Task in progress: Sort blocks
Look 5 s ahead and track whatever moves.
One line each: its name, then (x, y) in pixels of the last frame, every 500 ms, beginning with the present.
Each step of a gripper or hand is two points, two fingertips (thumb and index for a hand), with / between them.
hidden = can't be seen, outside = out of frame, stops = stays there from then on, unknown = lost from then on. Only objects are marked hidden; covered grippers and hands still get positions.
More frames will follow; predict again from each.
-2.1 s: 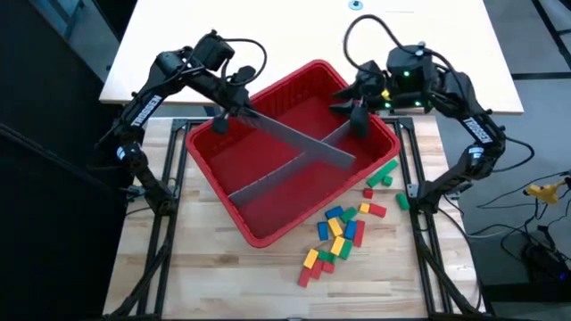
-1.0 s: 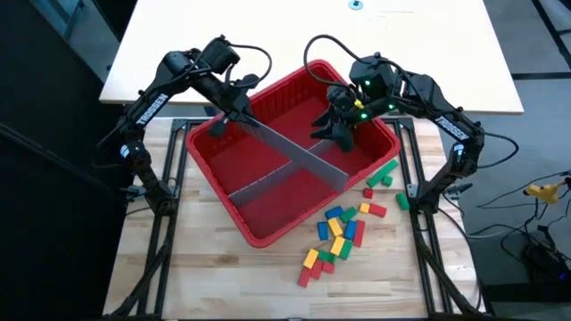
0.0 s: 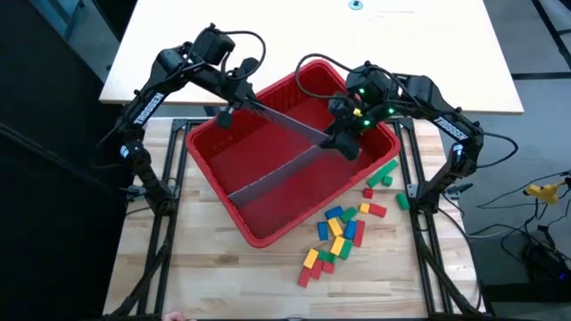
gray slotted divider: (299, 130) (297, 129) (296, 133) (294, 132) (293, 131) (294, 129) (295, 130) (296, 137) (296, 148) stops
left gripper: (263, 111)/(265, 108) (260, 111)/(262, 108) (259, 109)/(261, 106) (259, 102)/(261, 99) (255, 99)/(257, 95) (249, 94)/(251, 91) (249, 91)/(251, 89) (250, 94)/(252, 92) (252, 101)/(253, 98) (249, 110)/(251, 107) (247, 110)/(249, 107)
right gripper: (319, 146)/(322, 135) (328, 149)/(330, 139) (331, 146)/(333, 140) (330, 143)/(333, 139) (330, 143)/(333, 139) (330, 143)/(333, 139) (328, 144)/(331, 140) (327, 151)/(329, 146) (330, 158)/(332, 154) (329, 160)/(331, 156) (324, 157)/(326, 153)
human hand: (186, 319)/(176, 313) (183, 319)/(168, 312) (184, 317)/(164, 309) (187, 318)/(160, 306) (192, 314)/(162, 308) (168, 311)/(150, 303) (167, 304)/(153, 295) (173, 305)/(159, 295) (177, 309)/(162, 301) (180, 305)/(165, 298) (175, 298)/(163, 292)

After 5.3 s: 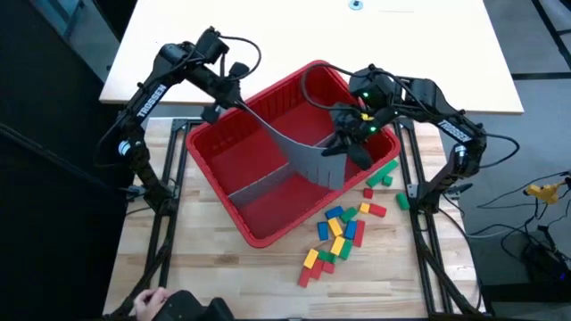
red plastic bin: (292, 151) (292, 151) (292, 151) (291, 150) (290, 150) (289, 150) (281, 149) (276, 148) stops
gray slotted divider: (294, 150) (292, 148) (290, 147) (289, 145) (289, 144) (288, 142) (288, 131) (288, 123) (286, 115) (278, 101) (267, 101)
long gray divider: (292, 169) (292, 169) (292, 169) (291, 169) (290, 168) (289, 167) (283, 164) (278, 161) stops
left gripper: (246, 110)/(248, 107) (246, 106)/(247, 104) (245, 103)/(247, 100) (245, 102)/(247, 99) (246, 102)/(248, 99) (247, 102)/(249, 99) (244, 99)/(246, 96) (242, 98)/(244, 95) (241, 91)/(242, 88) (237, 81)/(238, 78) (237, 86)/(238, 83)
right gripper: (321, 155)/(323, 152) (317, 155)/(319, 151) (312, 154)/(315, 150) (312, 156)/(314, 150) (314, 158)/(315, 150) (315, 161)/(316, 150) (321, 168)/(320, 158) (328, 165)/(326, 157) (335, 146)/(335, 139) (338, 133)/(340, 128) (336, 131)/(337, 125)
human hand: (172, 294)/(162, 288) (167, 290)/(158, 286) (163, 285)/(153, 284) (161, 282)/(151, 281) (162, 280)/(151, 279) (163, 278)/(152, 276) (160, 275)/(148, 275) (154, 277)/(144, 277) (153, 295)/(142, 287) (156, 312)/(140, 297) (153, 317)/(136, 302)

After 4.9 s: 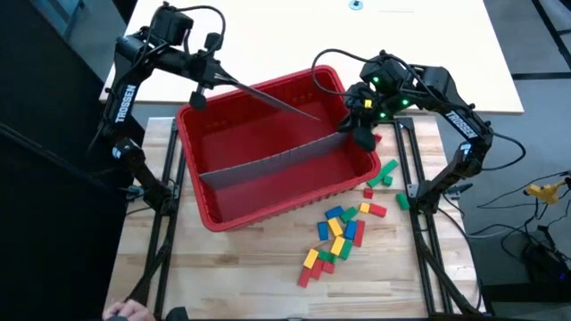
gray slotted divider: (268, 99) (266, 110) (245, 126) (242, 132) (255, 119) stops
left gripper: (237, 85)/(238, 82) (236, 92)/(238, 88) (233, 106)/(231, 102) (234, 106)/(229, 99) (230, 102)/(229, 87) (230, 96)/(228, 83) (223, 87)/(220, 81) (230, 87)/(227, 83) (228, 92)/(225, 87) (215, 91)/(213, 87) (209, 89)/(208, 85)
right gripper: (337, 131)/(339, 126) (330, 131)/(329, 124) (327, 132)/(328, 122) (327, 133)/(328, 121) (327, 133)/(328, 121) (334, 141)/(335, 130) (337, 154)/(339, 144) (325, 163)/(327, 154) (328, 168)/(331, 160) (334, 182)/(337, 174) (340, 192)/(342, 185)

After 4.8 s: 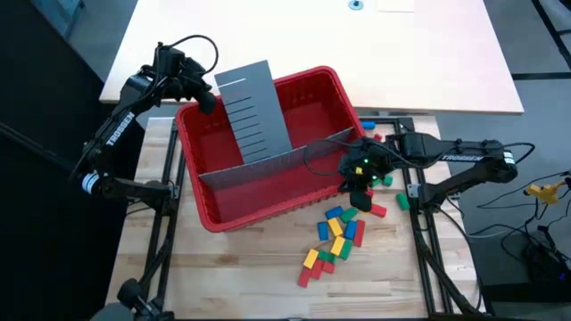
red plastic bin: (276, 148) (276, 148) (276, 148) (274, 153) (272, 157) (269, 161) stops
gray slotted divider: (255, 116) (255, 116) (255, 116) (252, 122) (249, 127) (245, 131) (243, 135) (242, 138) (241, 141) stops
long gray divider: (278, 161) (278, 161) (278, 161) (279, 167) (279, 170) stops
left gripper: (211, 90)/(210, 86) (206, 88)/(204, 84) (206, 90)/(205, 86) (198, 111)/(202, 107) (195, 119)/(198, 116) (191, 127)/(195, 124) (189, 135)/(192, 133) (186, 144)/(190, 141) (185, 151)/(189, 148) stops
right gripper: (337, 190)/(340, 183) (344, 194)/(346, 187) (347, 194)/(349, 187) (351, 192)/(352, 185) (353, 189)/(354, 182) (354, 186)/(356, 179) (358, 179)/(360, 171) (363, 169)/(364, 161) (368, 161)/(368, 153) stops

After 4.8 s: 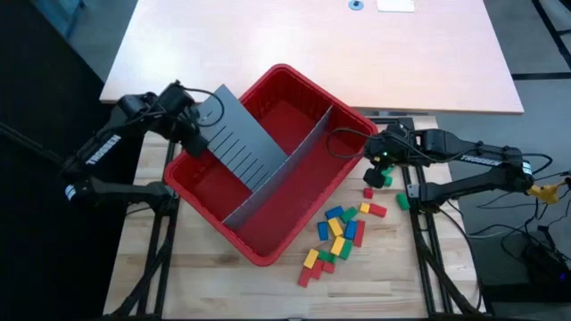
red plastic bin: (270, 162) (270, 162) (270, 162) (270, 162) (275, 164) (283, 167) (287, 169) (287, 169) (287, 169) (285, 171) (273, 179)
gray slotted divider: (239, 142) (239, 142) (239, 142) (239, 142) (243, 145) (248, 151) (252, 154) (252, 154) (251, 155) (247, 158) (235, 167)
long gray divider: (280, 173) (280, 173) (280, 173) (280, 173) (285, 174) (293, 176) (298, 177) (298, 177) (298, 177) (295, 178) (285, 184)
left gripper: (188, 150)/(192, 147) (188, 149)/(192, 146) (189, 148)/(192, 146) (190, 149)/(194, 146) (192, 157)/(195, 154) (194, 169)/(197, 165) (191, 163)/(196, 157) (198, 141)/(205, 130) (216, 135)/(226, 123) (224, 136)/(238, 124) (224, 136)/(238, 124)
right gripper: (367, 160)/(367, 152) (371, 152)/(372, 144) (371, 147)/(372, 139) (369, 146)/(370, 138) (367, 145)/(368, 138) (365, 145)/(366, 138) (364, 143)/(365, 136) (370, 132)/(370, 125) (372, 126)/(372, 119) (365, 124)/(365, 117) (352, 122)/(353, 115)

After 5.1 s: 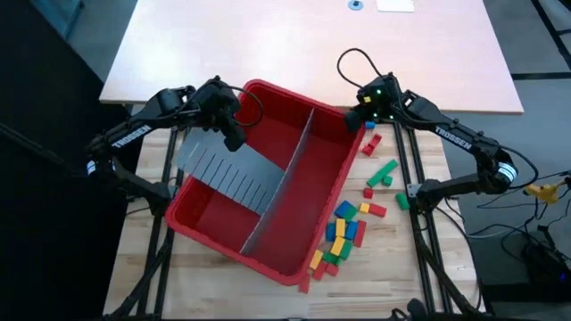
red plastic bin: (269, 181) (264, 186) (264, 186) (264, 186) (264, 186) (257, 186) (249, 186) (243, 185) stops
gray slotted divider: (232, 169) (226, 171) (226, 171) (226, 171) (226, 171) (219, 174) (212, 177) (206, 179) stops
long gray divider: (282, 186) (277, 192) (277, 192) (277, 192) (277, 192) (271, 191) (265, 190) (260, 187) stops
left gripper: (224, 136)/(237, 124) (224, 136)/(237, 124) (225, 132)/(235, 120) (225, 125)/(235, 115) (226, 119)/(235, 109) (223, 120)/(232, 109) (221, 121)/(229, 110) (217, 121)/(225, 110) (204, 125)/(213, 114) (187, 133)/(196, 123) (182, 133)/(190, 122)
right gripper: (350, 121)/(351, 114) (349, 124)/(350, 117) (361, 127)/(361, 119) (361, 134)/(361, 125) (360, 141)/(361, 132) (348, 139)/(349, 130) (336, 137)/(337, 129) (327, 131)/(328, 122) (325, 115)/(325, 108) (325, 104)/(323, 99) (325, 104)/(323, 100)

